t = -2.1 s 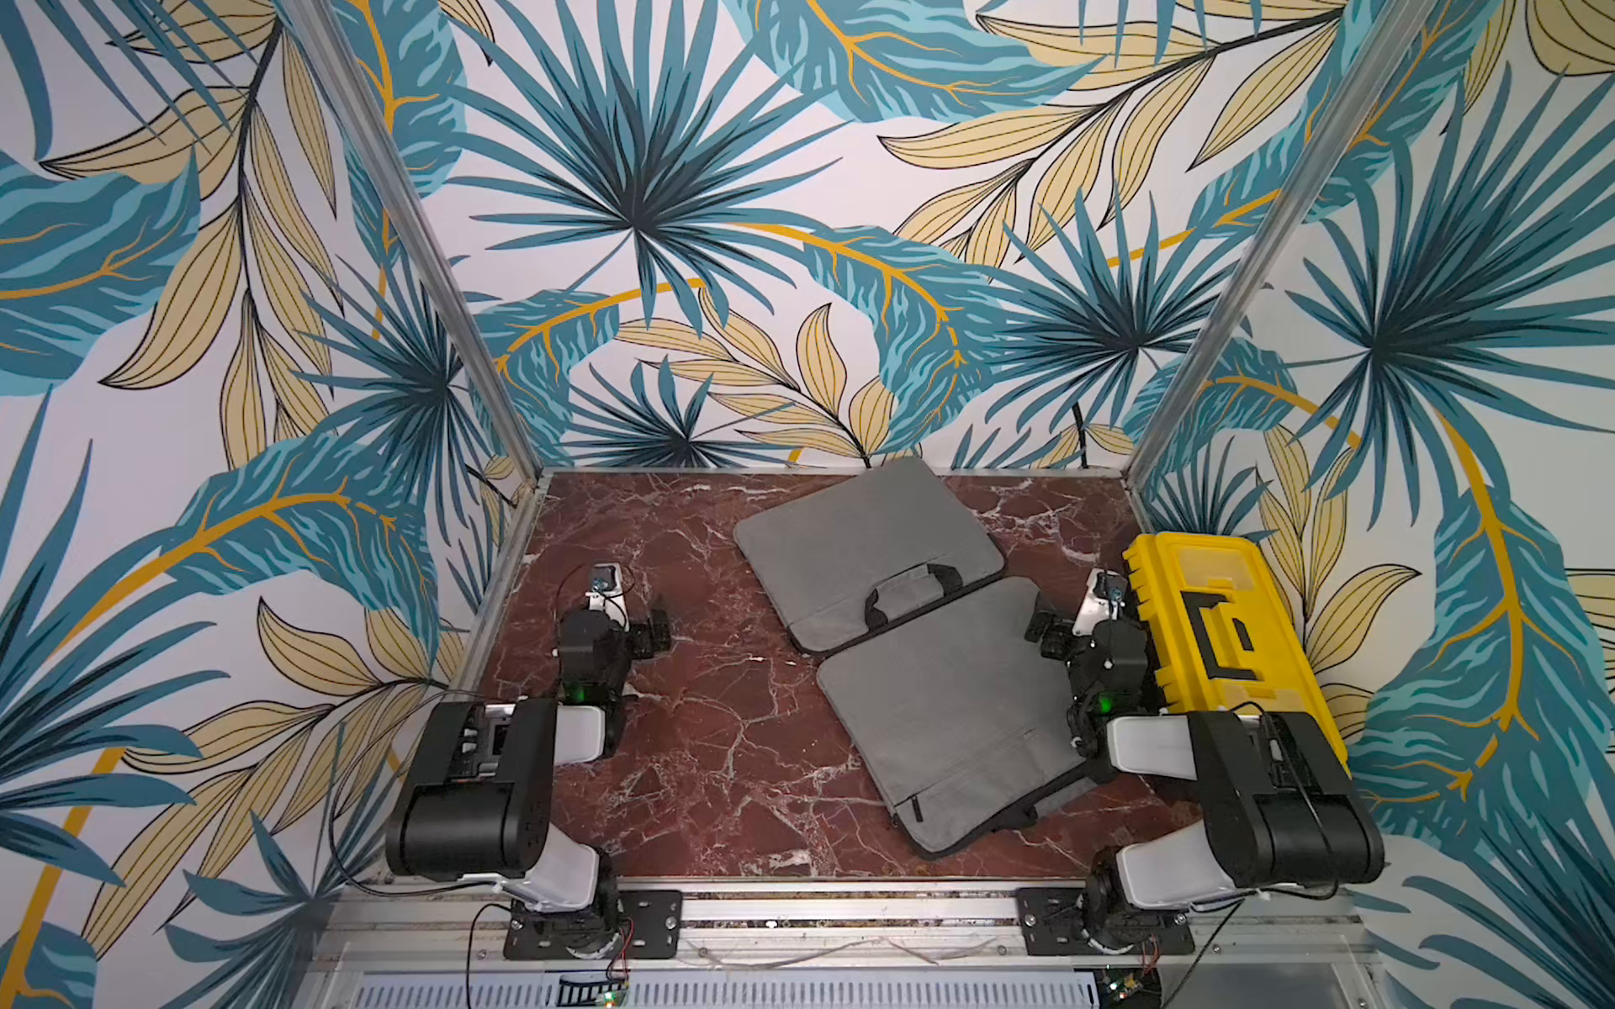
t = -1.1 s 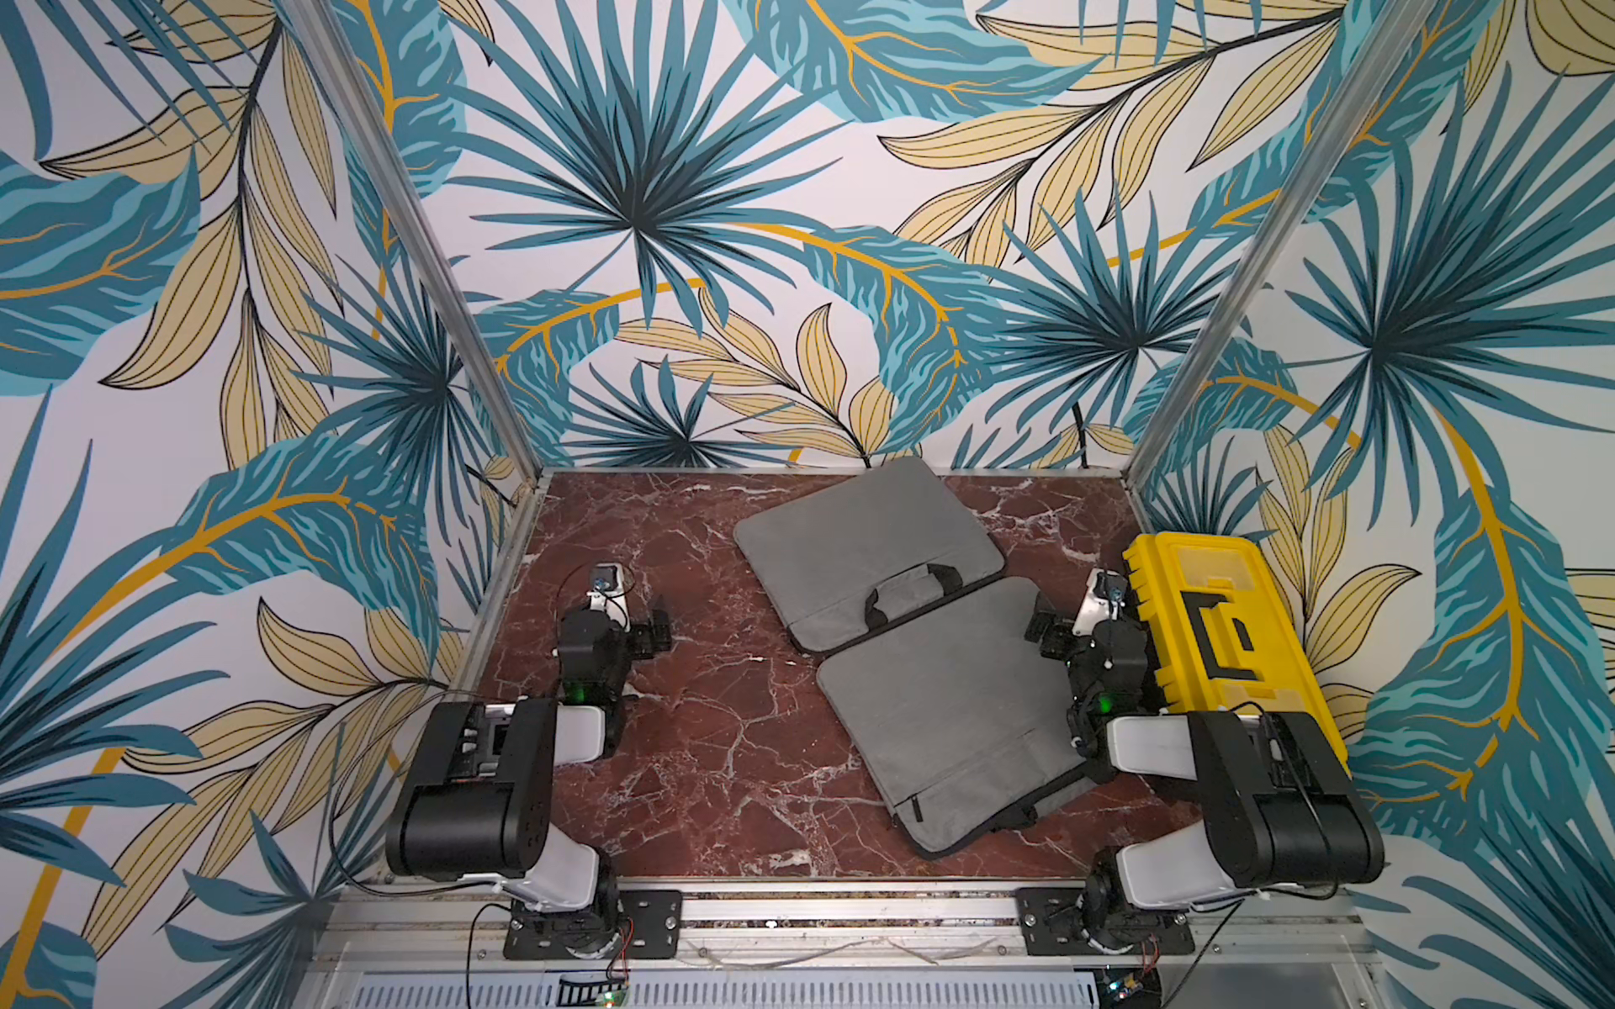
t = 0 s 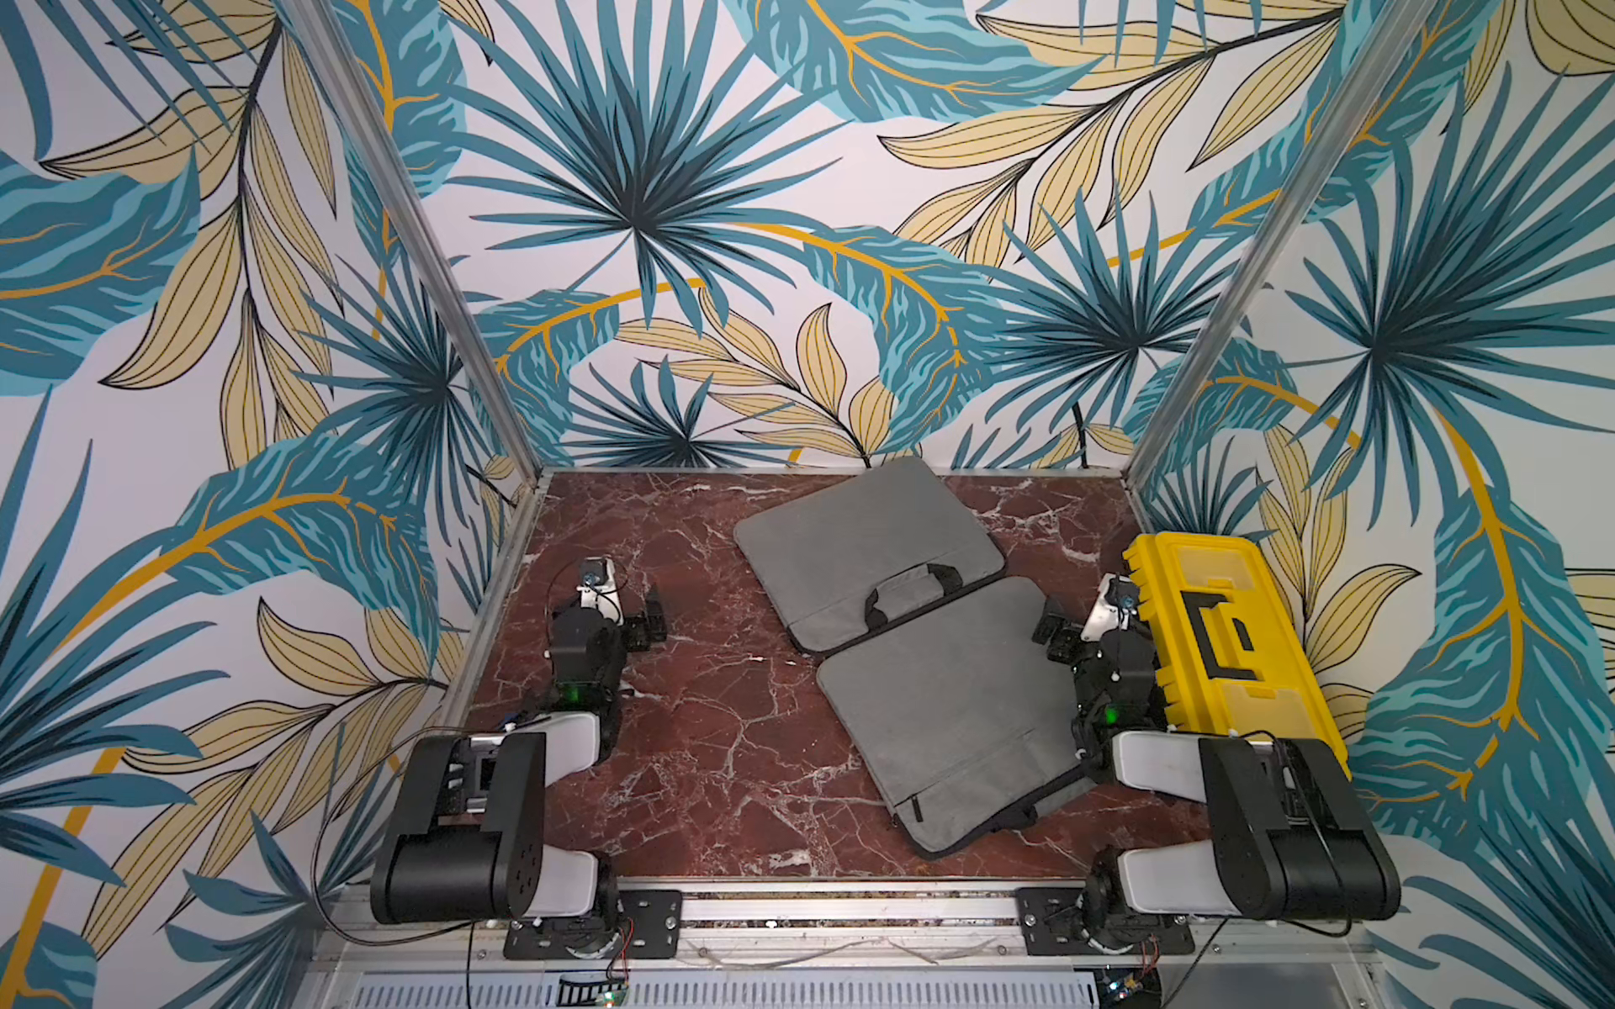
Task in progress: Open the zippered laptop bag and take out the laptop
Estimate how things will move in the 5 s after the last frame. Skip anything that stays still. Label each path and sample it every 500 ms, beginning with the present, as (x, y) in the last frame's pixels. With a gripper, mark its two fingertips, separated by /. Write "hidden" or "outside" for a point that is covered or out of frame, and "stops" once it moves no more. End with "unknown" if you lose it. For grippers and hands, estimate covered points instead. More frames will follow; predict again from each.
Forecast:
grey laptop bag with handles: (868, 550) (868, 550) (868, 550) (868, 550) (868, 550) (868, 550) (854, 551) (800, 574) (735, 598) (712, 605) (707, 612)
robot's left gripper: (590, 592)/(653, 588) (580, 575)/(643, 563) (636, 571)/(684, 549) (701, 554)/(740, 535) (740, 558)/(767, 540) (752, 566)/(770, 553) (755, 560)/(757, 559) (700, 603)/(701, 602) (632, 646)/(633, 645) (610, 662)/(614, 658) (614, 685)/(624, 673)
robot's right gripper: (1052, 596)/(1115, 609) (1072, 568)/(1135, 590) (1023, 570)/(1079, 597) (977, 564)/(1028, 591) (956, 553)/(999, 577) (945, 558)/(982, 578) (928, 560)/(963, 577) (877, 551)/(908, 563) (850, 557)/(884, 566) (845, 584)/(881, 584) (811, 647)/(835, 643)

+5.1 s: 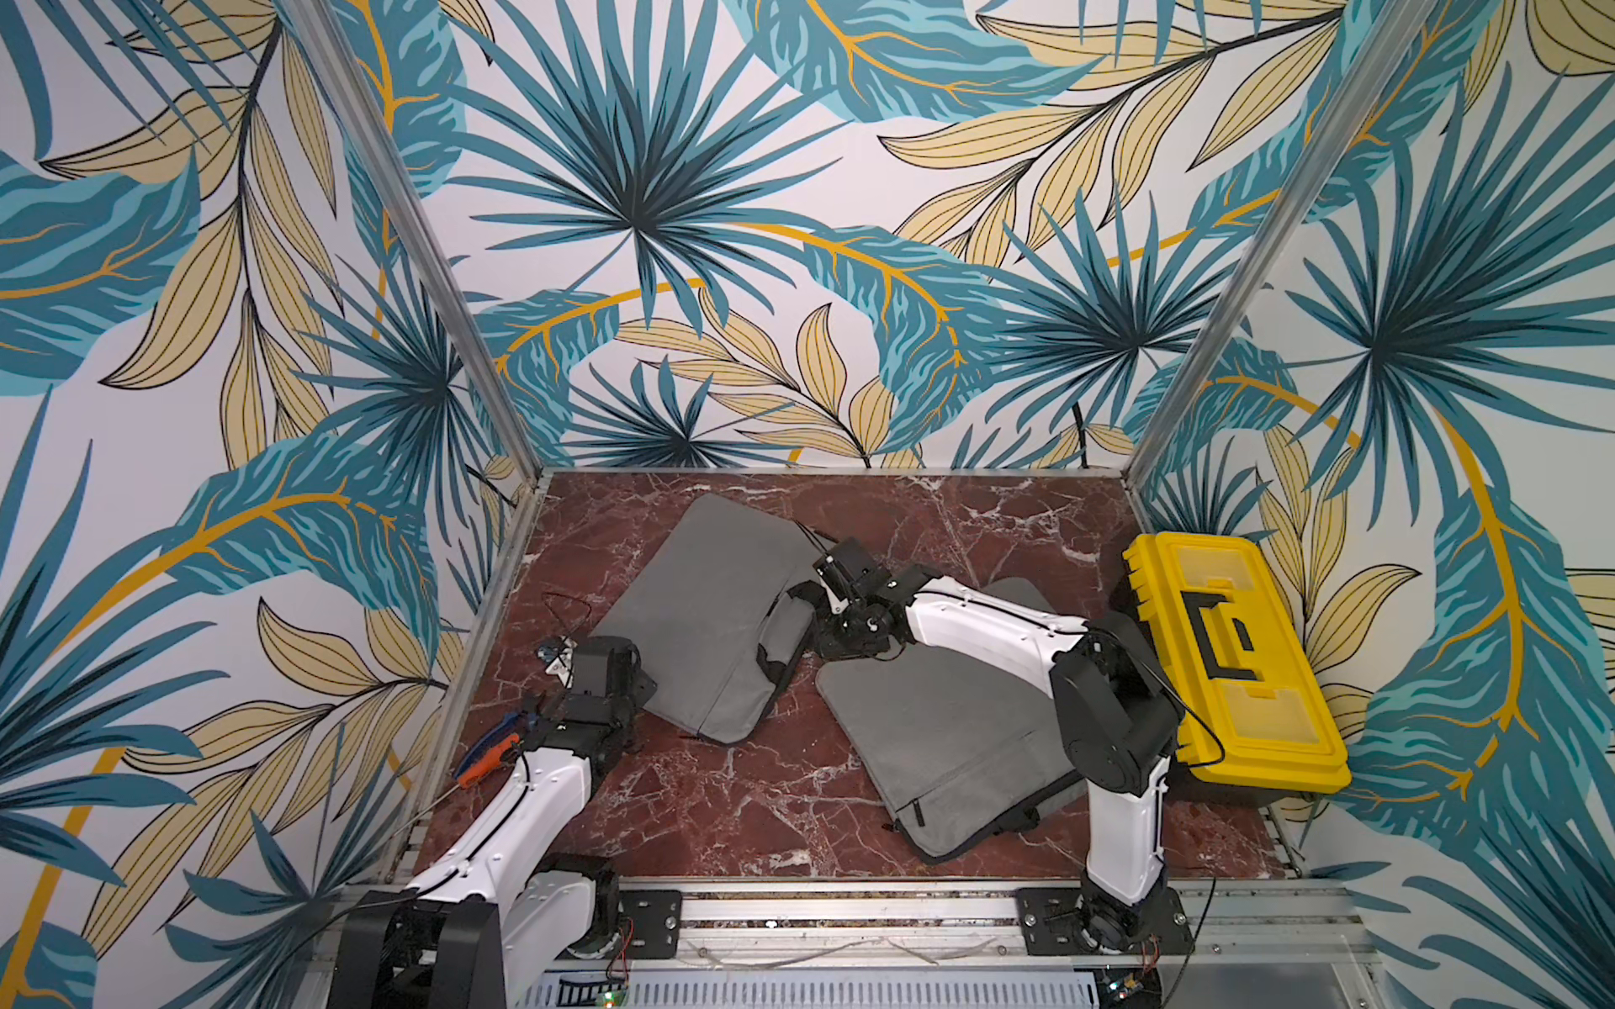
grey laptop bag with handles: (707, 613) (707, 613) (701, 605) (697, 598) (701, 596) (702, 595) (702, 595) (703, 590) stops
robot's left gripper: (615, 691)/(632, 671) (633, 727)/(669, 687) (661, 705)/(688, 675) (664, 699)/(689, 671) (664, 698)/(689, 669) (667, 704)/(691, 675) (668, 703)/(690, 678) (683, 692)/(701, 672) (694, 680)/(710, 662) stops
robot's right gripper: (816, 648)/(835, 646) (806, 637)/(815, 637) (790, 605)/(804, 604) (787, 592)/(820, 589) (781, 606)/(836, 603) (772, 685)/(830, 666) (756, 701)/(792, 683) (749, 713)/(780, 694) (751, 713)/(775, 699) (757, 710)/(781, 697) (771, 694)/(792, 686)

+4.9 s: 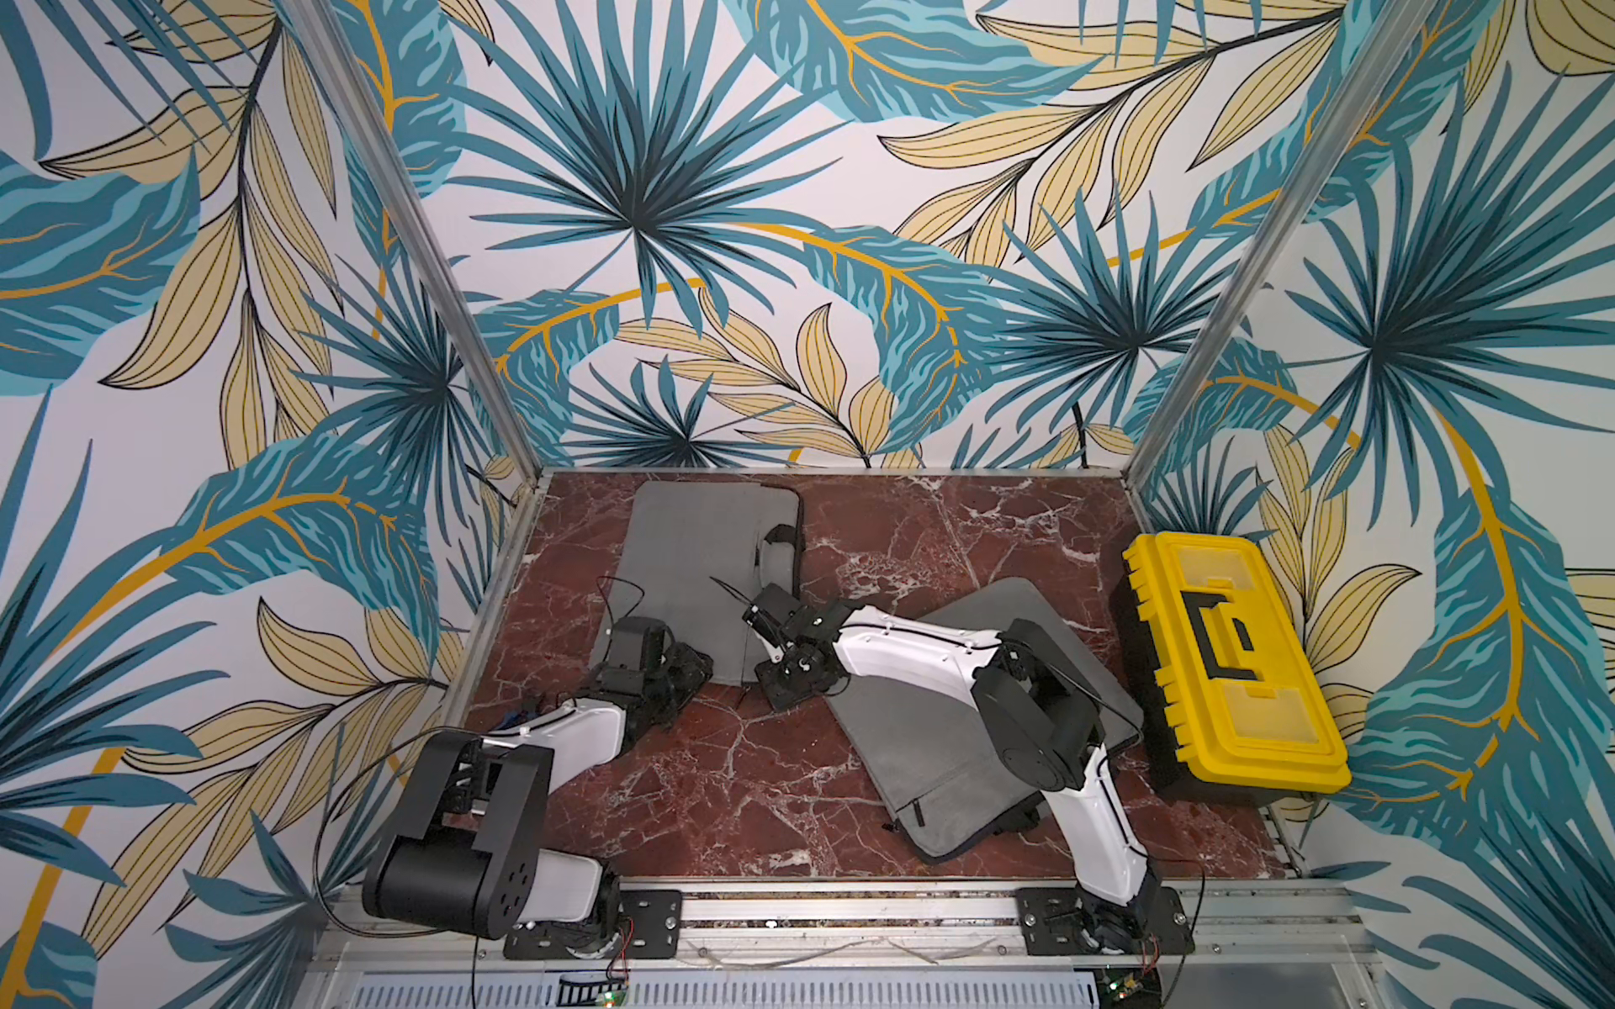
robot's left gripper: (693, 680)/(709, 660) (691, 680)/(708, 660) (693, 676)/(709, 658) (705, 662)/(718, 647) (705, 661)/(717, 647) (707, 657)/(717, 644) (706, 657)/(715, 645) (705, 657)/(712, 648) (695, 653)/(698, 649) (684, 652)/(686, 648) (675, 653)/(678, 650)
robot's right gripper: (768, 700)/(789, 691) (771, 688)/(792, 681) (763, 690)/(785, 683) (749, 675)/(776, 668) (751, 674)/(777, 669) (747, 678)/(770, 673) (755, 677)/(762, 675) (767, 678)/(767, 678) (778, 673)/(778, 673) (783, 662)/(783, 662) (784, 653)/(784, 653)

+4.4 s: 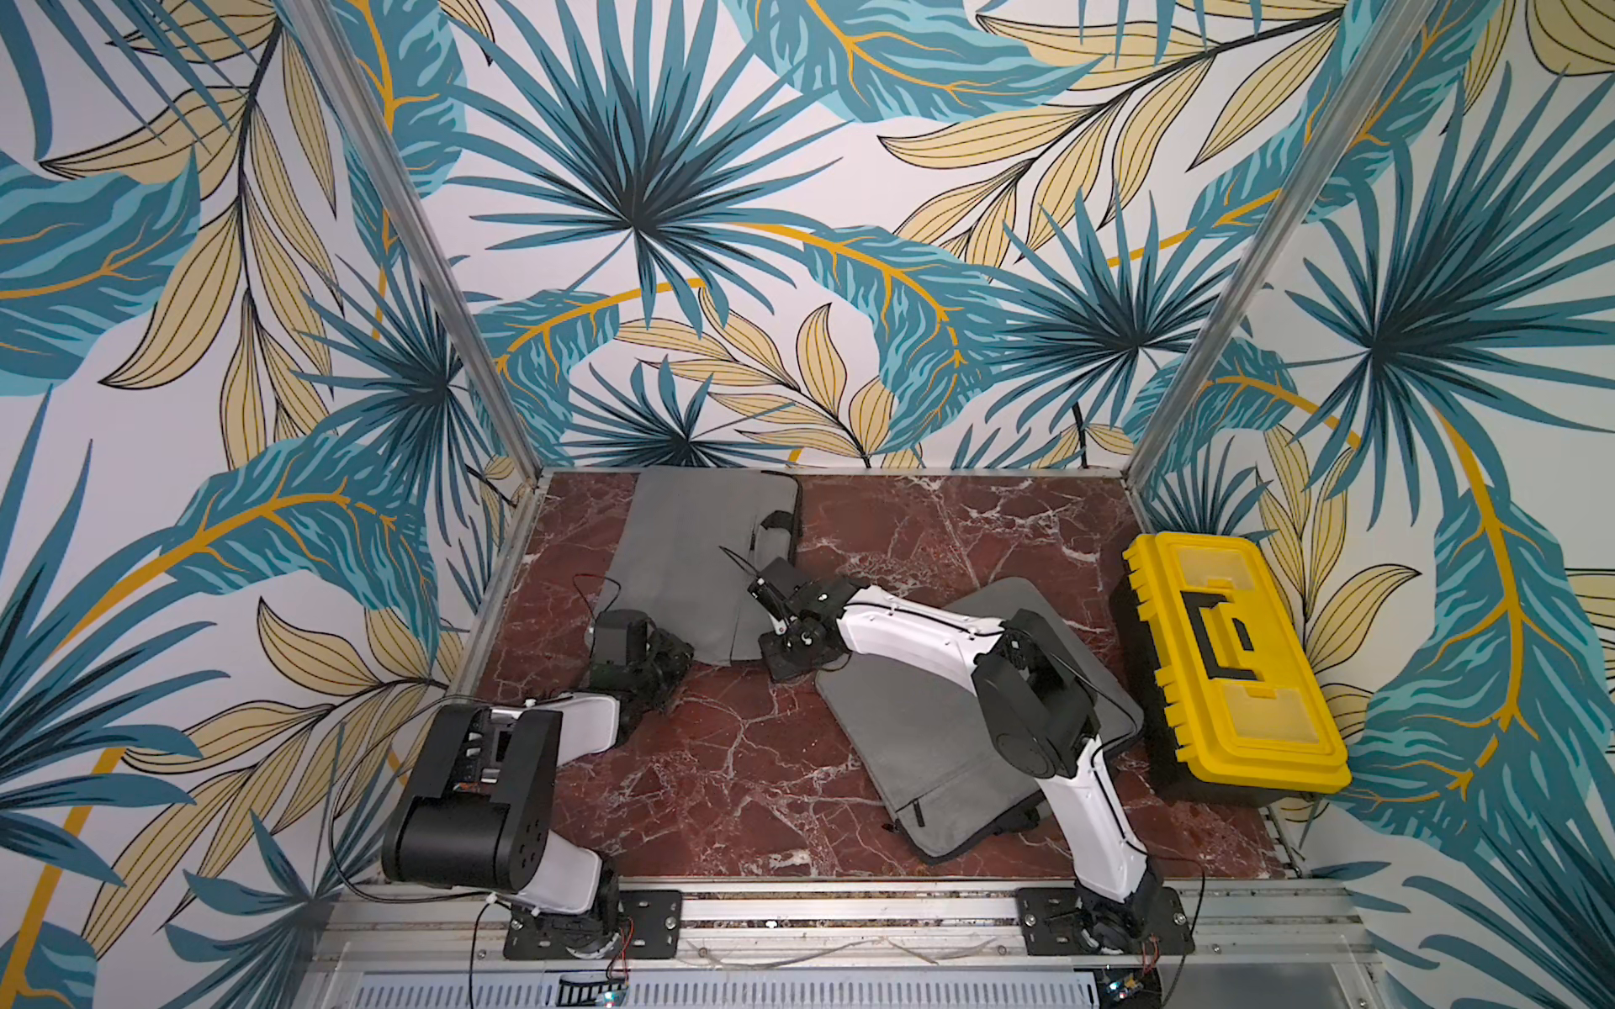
grey laptop bag with handles: (697, 565) (689, 565) (682, 565) (693, 557) (711, 547) (709, 547) (707, 547) (715, 553) (731, 553) stops
robot's left gripper: (685, 652)/(688, 648) (677, 653)/(679, 649) (671, 655)/(673, 653) (677, 642)/(678, 641) (682, 625)/(683, 624) (681, 624)/(681, 623) (671, 630)/(672, 629) (682, 637)/(682, 636) (694, 628)/(696, 627) (661, 629)/(682, 609) (680, 653)/(707, 623)

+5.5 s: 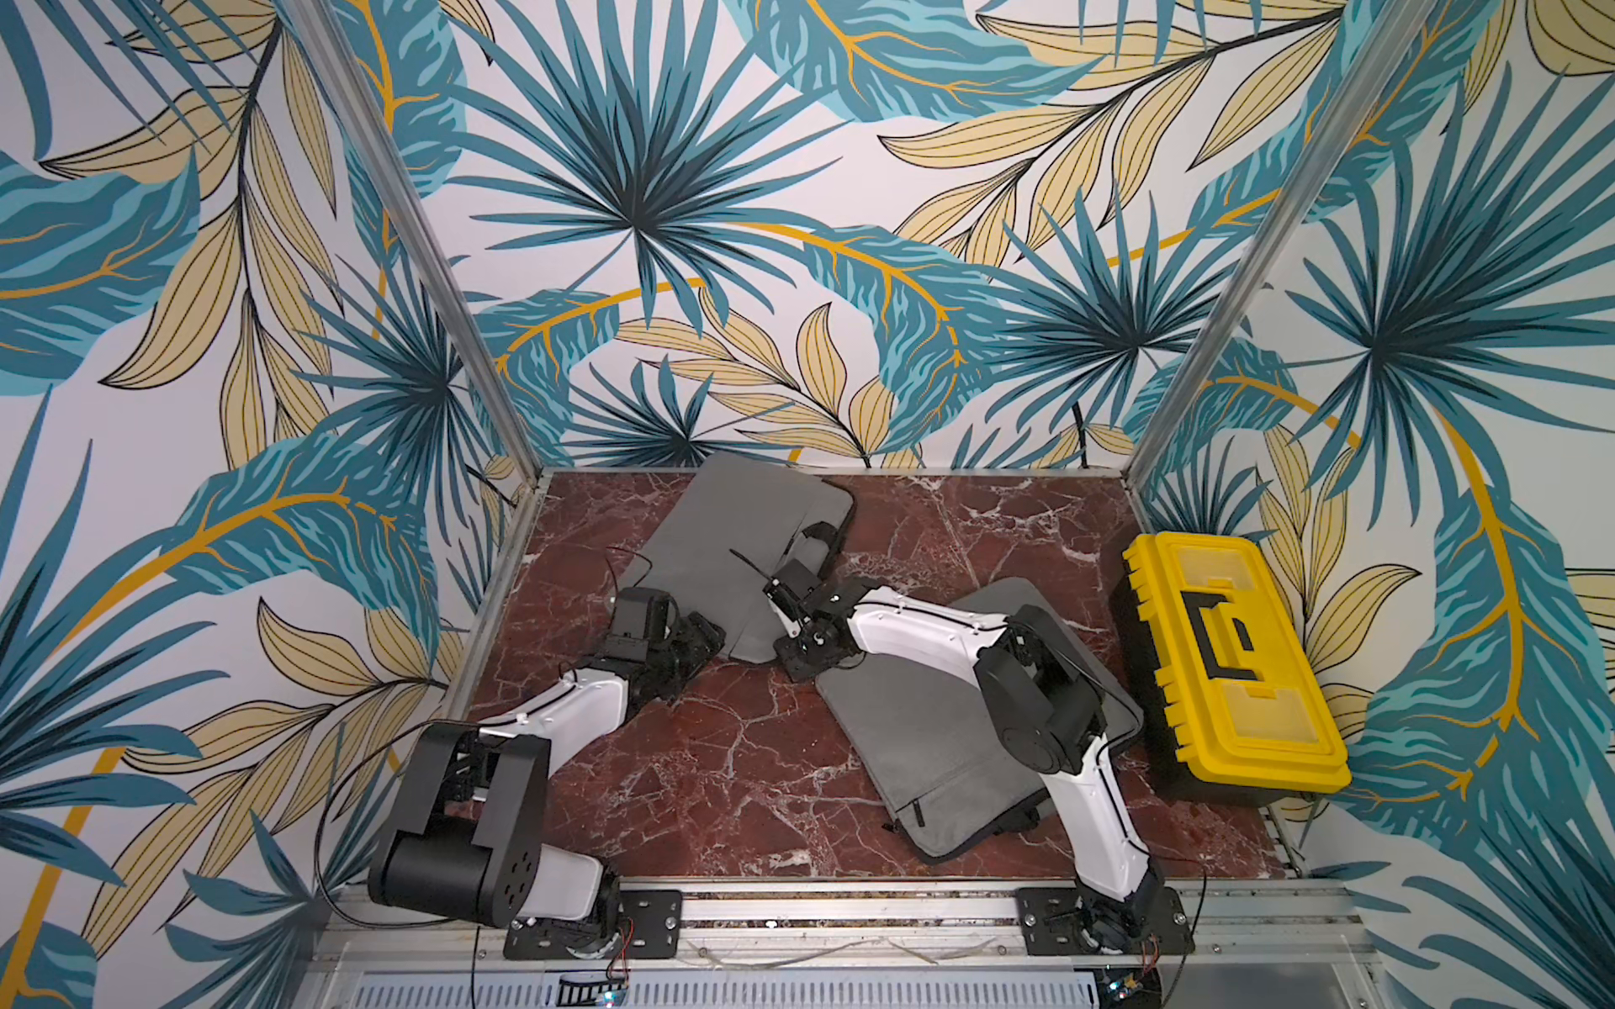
robot's left gripper: (696, 663)/(723, 633) (718, 672)/(742, 646) (747, 668)/(764, 646) (753, 662)/(757, 655) (752, 657)/(753, 656) (747, 660)/(748, 659) (738, 663)/(739, 662) (720, 668)/(721, 667) (702, 674)/(702, 674) (690, 674)/(691, 673) (676, 672)/(677, 671)
robot's right gripper: (795, 666)/(803, 661) (797, 663)/(800, 661) (796, 661)/(796, 661) (795, 660)/(795, 660) (794, 660)/(794, 660) (799, 654)/(799, 654) (803, 644)/(803, 644) (804, 637)/(804, 637) (808, 632)/(808, 632) (813, 628)/(814, 628) (828, 627)/(828, 627)

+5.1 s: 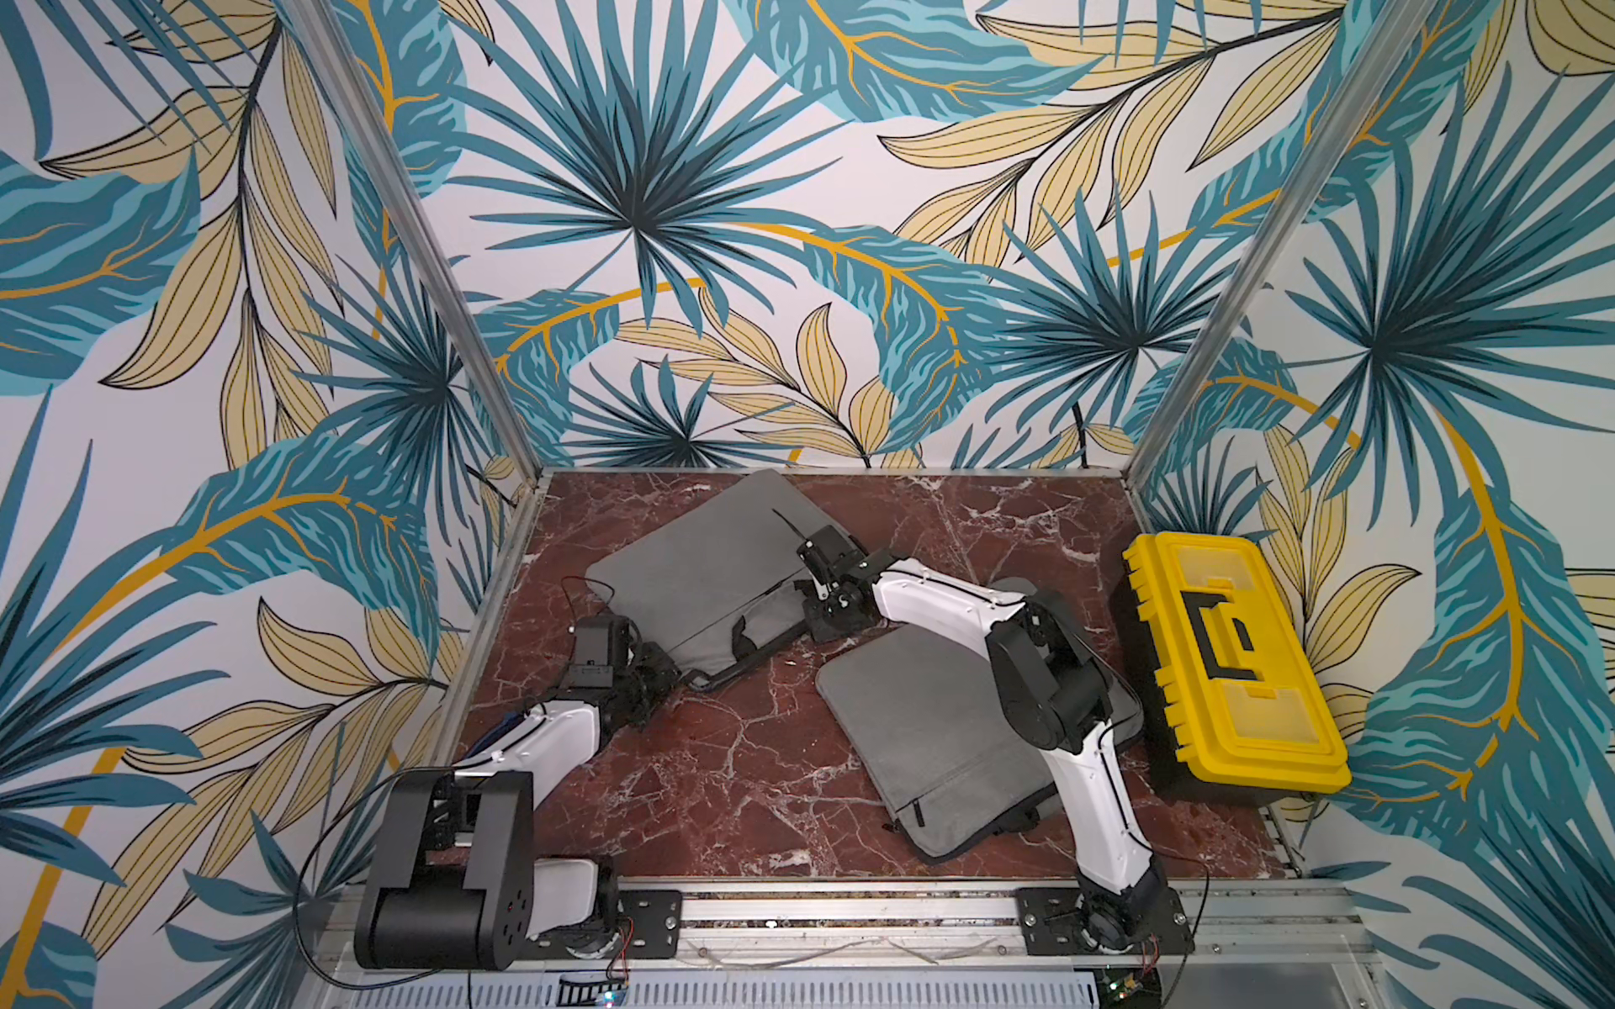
robot's left gripper: (674, 672)/(675, 671) (662, 671)/(662, 670) (653, 670)/(654, 669) (641, 671)/(642, 670) (627, 668)/(627, 667) (619, 652)/(619, 652) (604, 609)/(609, 600) (600, 617)/(616, 584) (700, 633)/(721, 604) (757, 642)/(781, 616) (780, 637)/(802, 611)

